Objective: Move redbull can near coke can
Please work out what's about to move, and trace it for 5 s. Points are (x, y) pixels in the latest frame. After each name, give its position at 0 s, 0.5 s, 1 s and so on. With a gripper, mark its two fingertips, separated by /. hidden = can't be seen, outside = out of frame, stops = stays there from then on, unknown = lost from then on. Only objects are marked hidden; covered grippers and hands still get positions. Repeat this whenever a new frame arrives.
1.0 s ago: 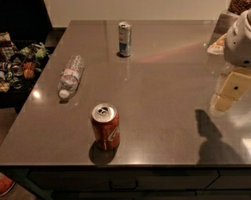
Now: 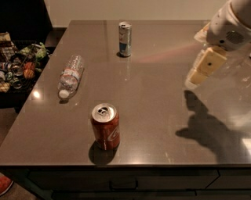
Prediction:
silver and blue Red Bull can: (125, 39) (125, 39) (125, 39) (125, 39) (125, 39) (125, 39) (125, 39) (126, 39) (126, 39) (130, 50) (133, 64)
robot gripper: (188, 86)/(195, 37) (172, 70)/(185, 30) (151, 55)/(171, 24) (133, 48)/(157, 19) (120, 40)/(143, 16) (117, 39)/(136, 19) (115, 39)/(129, 23) (116, 37)/(126, 25) (118, 36)/(122, 28) (122, 47)/(126, 38) (125, 63)/(129, 50)

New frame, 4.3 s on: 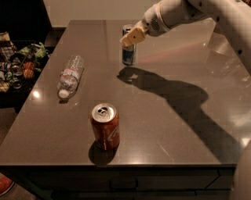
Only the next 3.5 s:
silver and blue Red Bull can: (129, 45) (132, 59) (135, 73) (135, 85) (131, 93) (127, 101) (127, 104) (128, 105)
robot gripper: (121, 42)/(125, 34) (124, 58)/(128, 46) (128, 74)/(131, 58) (129, 88)/(132, 69) (125, 97)/(127, 75) (122, 106)/(123, 81) (128, 120)/(122, 77) (136, 130)/(123, 70)

